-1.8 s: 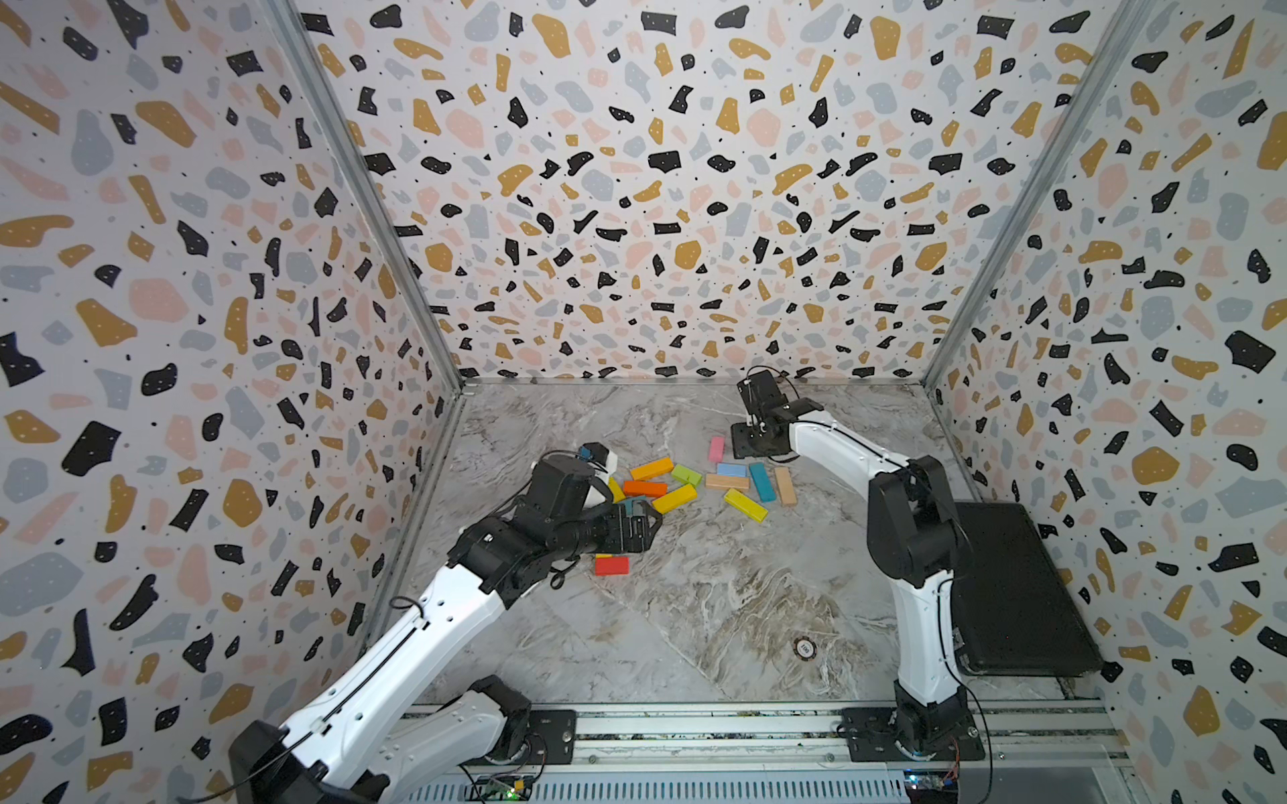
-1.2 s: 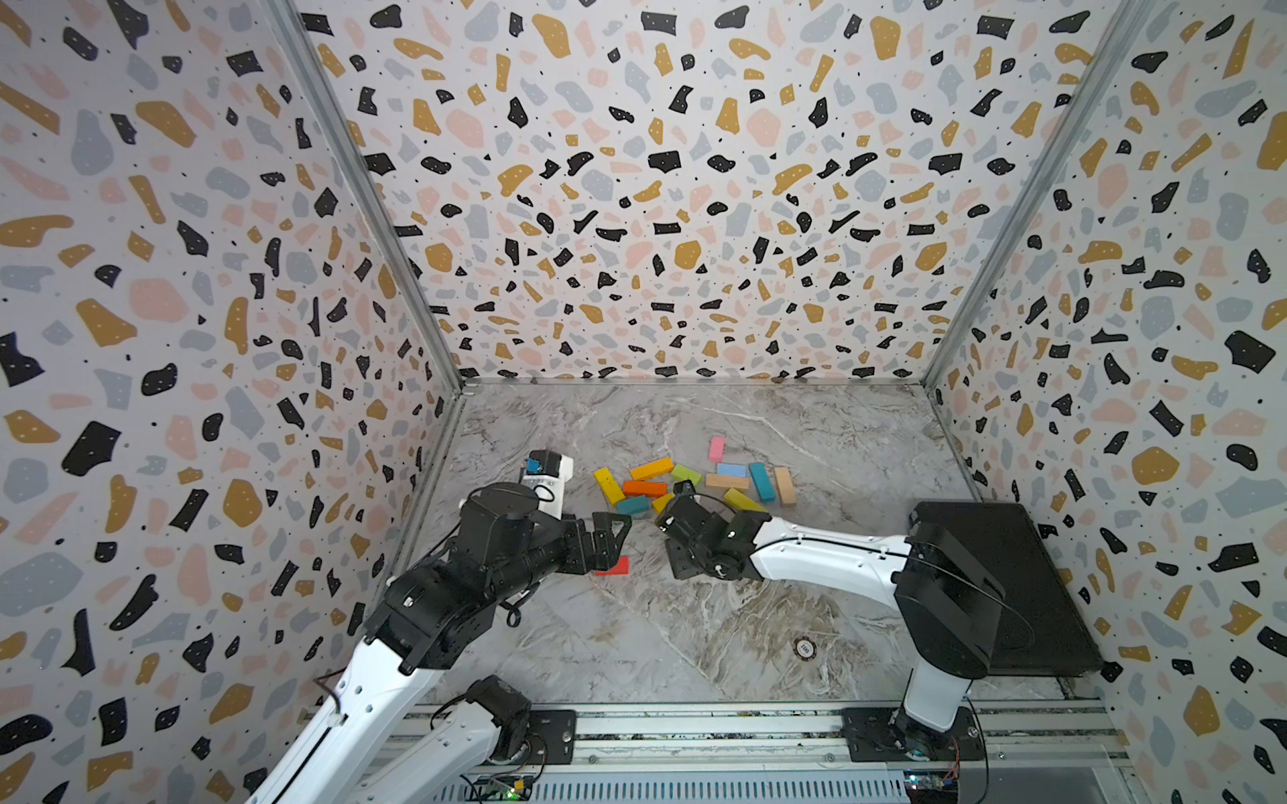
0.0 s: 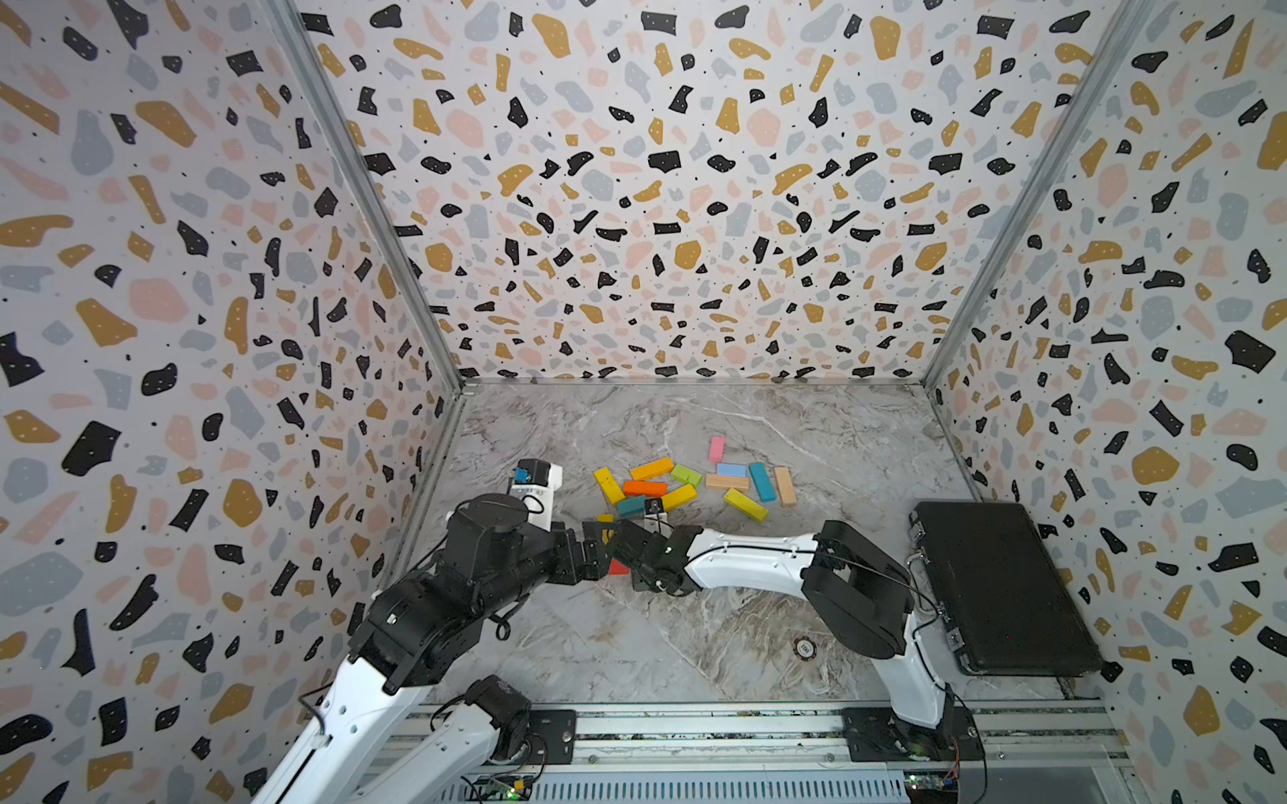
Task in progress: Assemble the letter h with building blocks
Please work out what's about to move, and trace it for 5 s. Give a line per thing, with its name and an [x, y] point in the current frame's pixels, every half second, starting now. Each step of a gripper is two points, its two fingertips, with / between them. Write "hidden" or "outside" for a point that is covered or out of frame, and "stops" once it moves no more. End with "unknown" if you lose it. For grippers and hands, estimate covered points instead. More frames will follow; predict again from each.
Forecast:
left gripper: [611, 531]/[603, 573] [609, 531]/[601, 575] [609, 531]/[601, 575] [613, 527]/[600, 573] [613, 527]/[599, 573] [615, 527]/[601, 573] [615, 527]/[601, 573] [615, 527]/[601, 573] [619, 519]/[609, 562] [616, 489]/[605, 523] [613, 476]/[598, 500]
right gripper: [641, 577]/[637, 557] [640, 575]/[637, 555] [637, 577]/[636, 553] [651, 567]/[647, 541] [670, 574]/[662, 550] [671, 577]/[664, 553] [668, 577]/[661, 553] [666, 577]/[660, 553] [690, 561]/[685, 531] [721, 574]/[714, 543] [731, 588]/[723, 557]

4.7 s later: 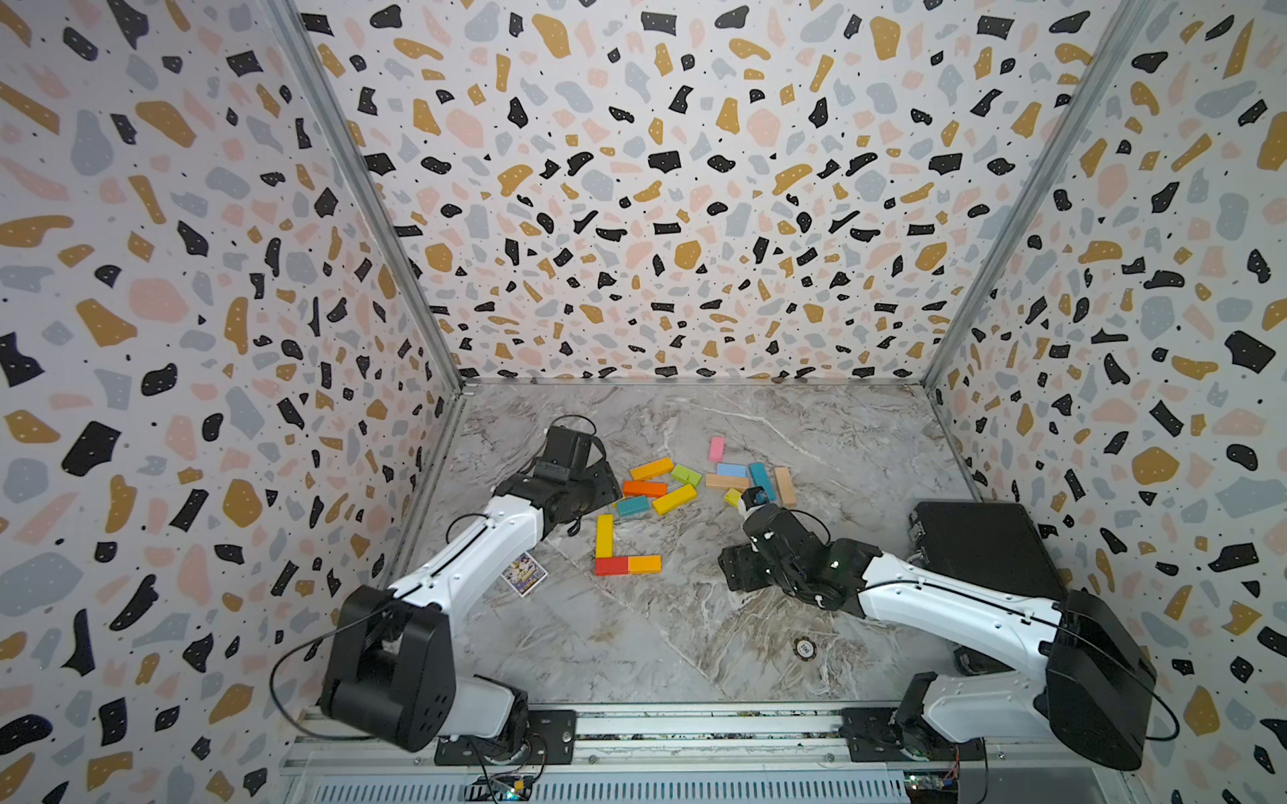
long yellow block: hidden hidden [607, 485] [608, 486] [609, 488] [603, 584] [606, 617] [603, 609] stops
left gripper: [611, 476]/[599, 507] [615, 476]/[597, 496] [618, 477]/[595, 489] [620, 482]/[596, 489] [623, 487]/[597, 490] [617, 582]/[590, 582] [620, 611]/[593, 611] [617, 605]/[590, 605] stops

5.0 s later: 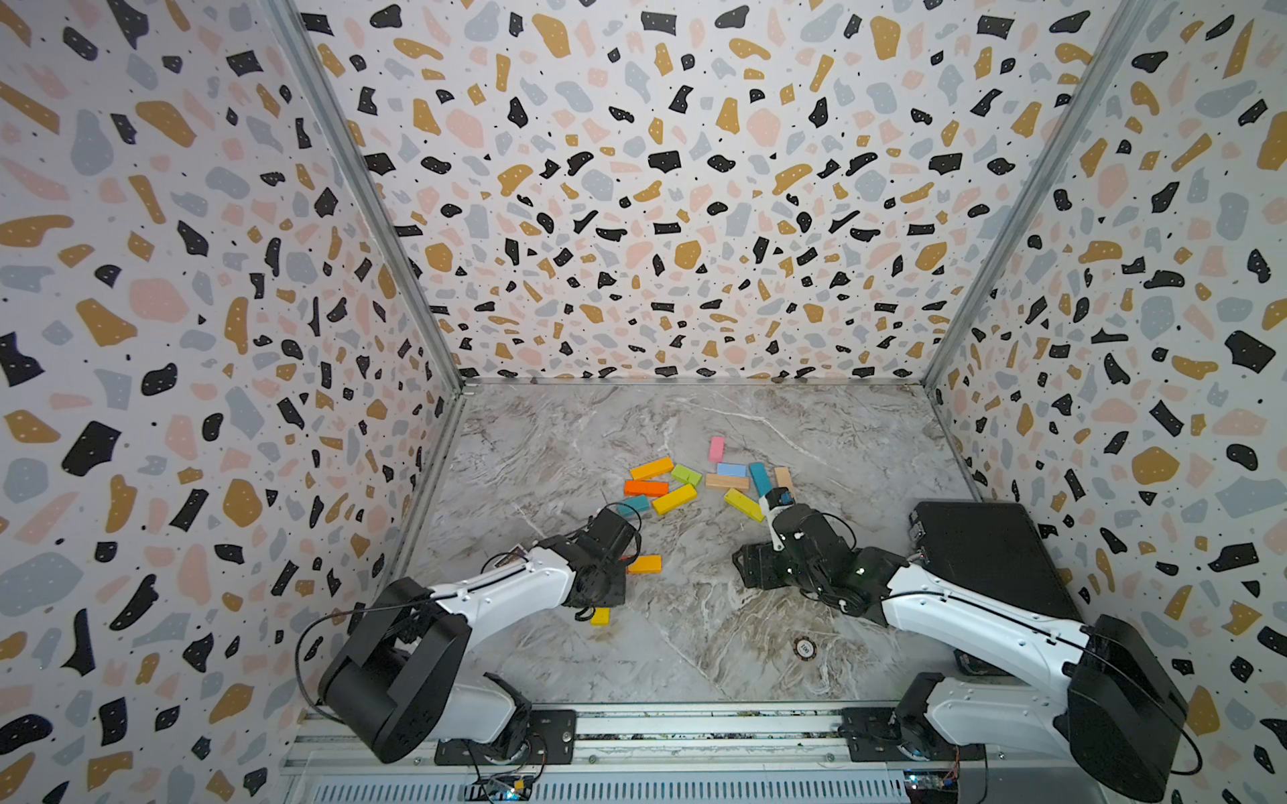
left gripper: [613, 599]/[589, 599] [614, 599]/[588, 599] [620, 578]/[602, 593] [627, 549]/[621, 585] [618, 533]/[612, 575] [626, 545]/[616, 589] [631, 549]/[617, 591] [631, 549]/[617, 591] [631, 550]/[615, 593] [629, 553]/[613, 595] [621, 554]/[605, 598]
right gripper: [744, 585]/[734, 555] [744, 585]/[734, 555] [745, 585]/[735, 555] [746, 585]/[736, 555] [736, 552]/[731, 522] [738, 510]/[737, 484] [734, 519]/[743, 498] [728, 521]/[748, 506] [726, 521]/[748, 511] [726, 521]/[748, 513] [722, 530]/[745, 524]

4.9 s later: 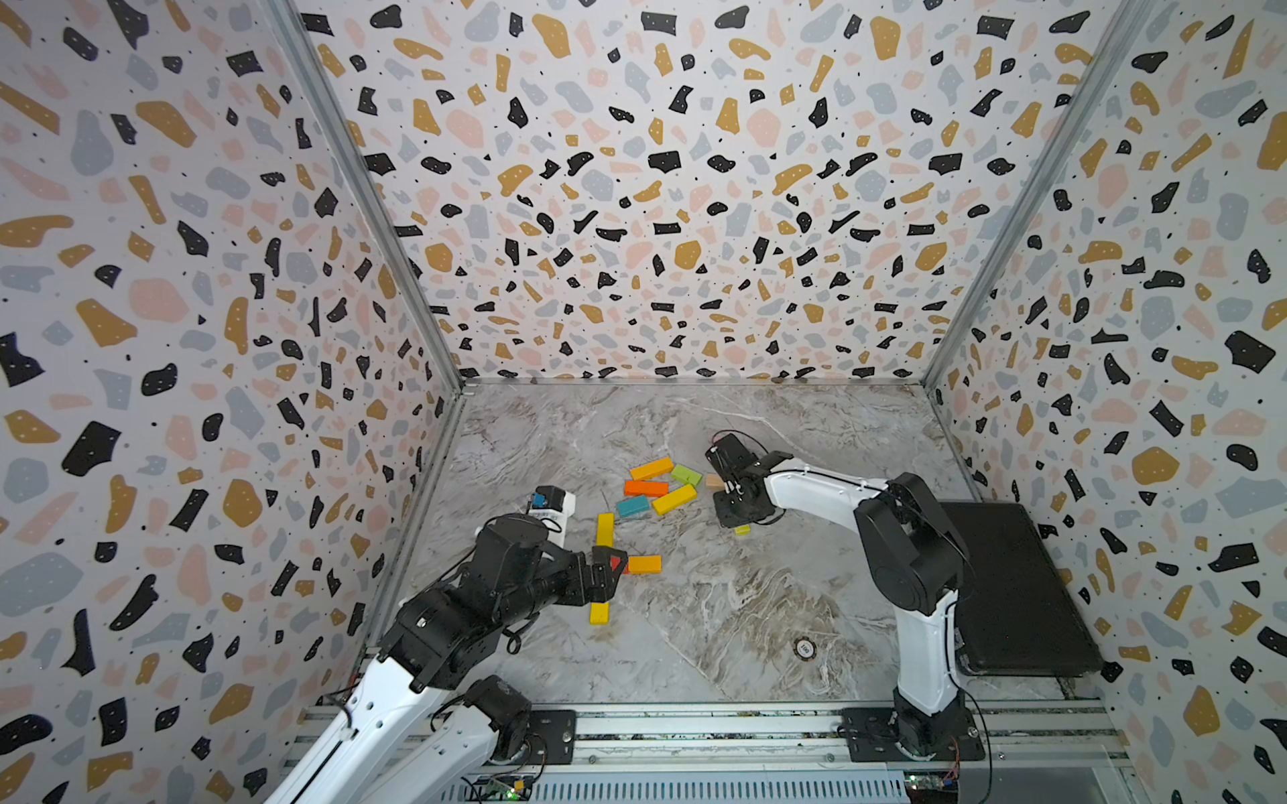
long yellow block: [738, 519] [722, 563] hidden hidden [658, 616] [658, 606] [658, 603] [658, 603] [658, 603] [658, 603] hidden
left gripper: [625, 555]/[609, 597] [601, 553]/[589, 601] [591, 562]/[575, 612] [578, 558]/[562, 615] [573, 559]/[556, 618] [569, 563]/[553, 621] [569, 563]/[553, 621] [567, 563]/[551, 621] [567, 563]/[551, 621] stops
right gripper: [726, 521]/[748, 515] [708, 569]/[732, 561] [656, 620]/[680, 619] [643, 624]/[669, 624] [641, 618]/[668, 618] [641, 608]/[668, 608] [641, 605]/[668, 605] [640, 605]/[670, 605] [636, 606]/[665, 602] [629, 623]/[625, 589] [628, 675]/[623, 643]

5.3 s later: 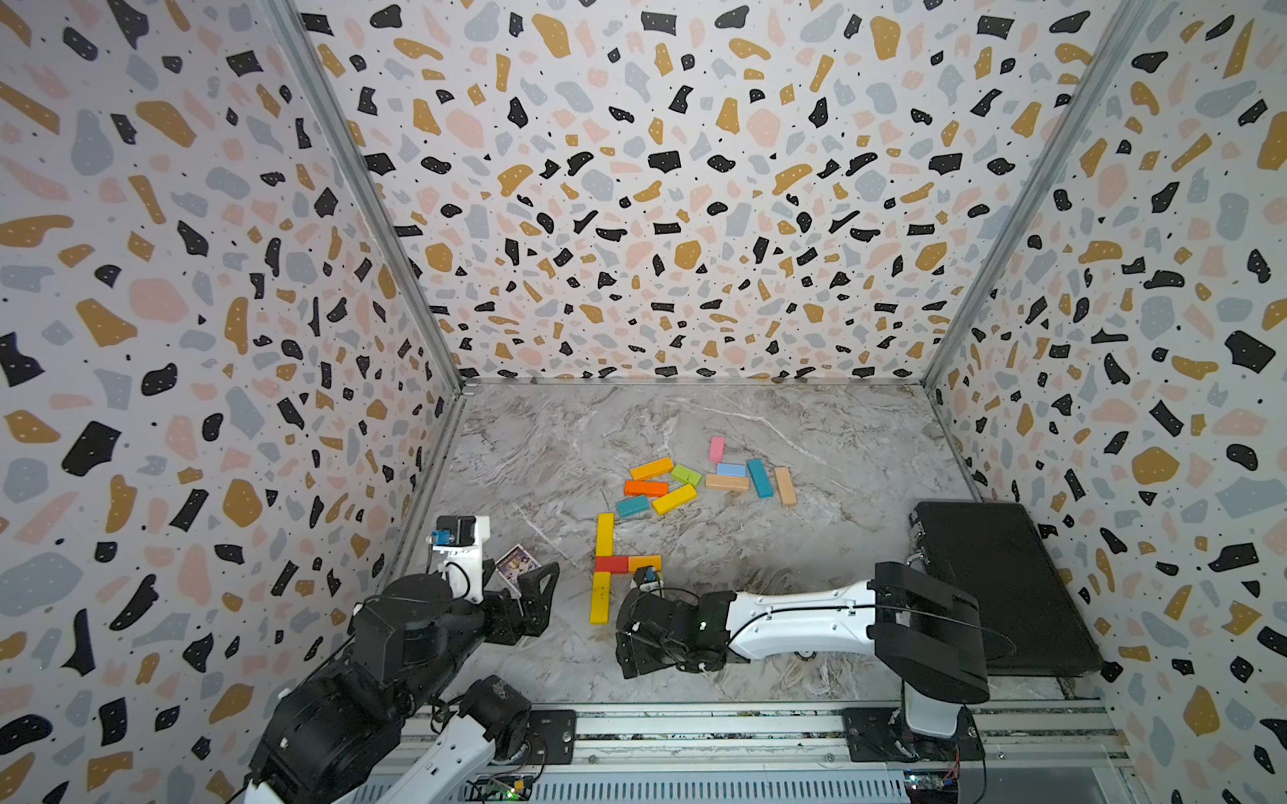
left gripper: [557, 567]/[543, 629] [553, 571]/[539, 633] [553, 571]/[539, 633] [553, 571]/[539, 633] [553, 571]/[539, 633] [593, 551]/[582, 600] [608, 539]/[598, 584] [606, 532]/[596, 579] [604, 526]/[594, 574] stops
right gripper: [623, 673]/[619, 641] [621, 667]/[617, 635] [619, 661]/[615, 630] [617, 658]/[613, 628] [615, 655]/[611, 625] [687, 621]/[677, 589] [707, 601]/[696, 570] [693, 592]/[682, 562] [679, 583]/[668, 554] stops

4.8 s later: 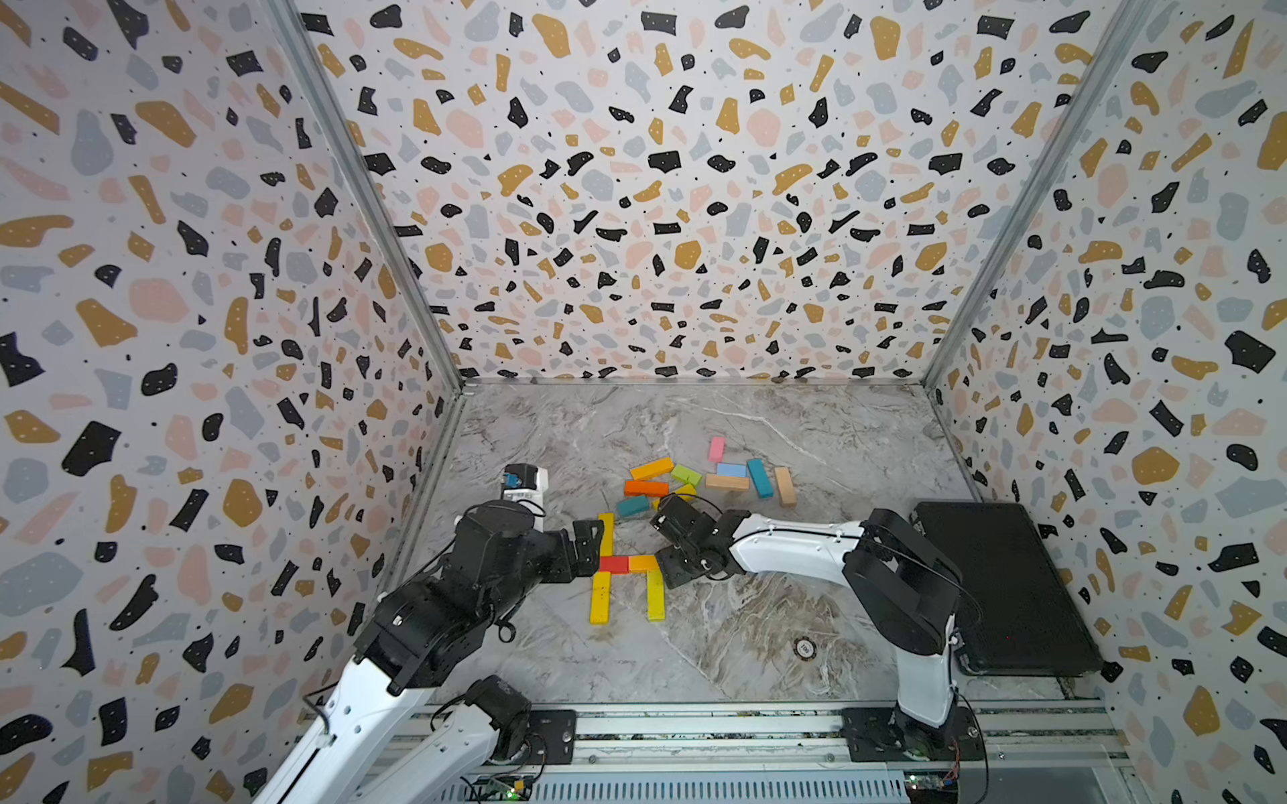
long yellow block: [676, 498] [676, 498] [676, 498] [676, 498] [676, 499] [676, 500] [687, 510] [694, 519] [686, 529] stops
left gripper: [601, 523]/[593, 571] [603, 523]/[595, 571] [650, 496]/[642, 536] [696, 470]/[690, 500] [698, 484]/[686, 501] [688, 509]/[672, 492] [699, 509]/[679, 502] [706, 511]/[682, 511] [698, 521]/[674, 521] stops
right gripper: [668, 583]/[658, 557] [676, 579]/[666, 551] [716, 595]/[706, 565] [756, 611]/[746, 579] [763, 616]/[751, 585] [764, 617]/[754, 585] [770, 616]/[761, 584] stops

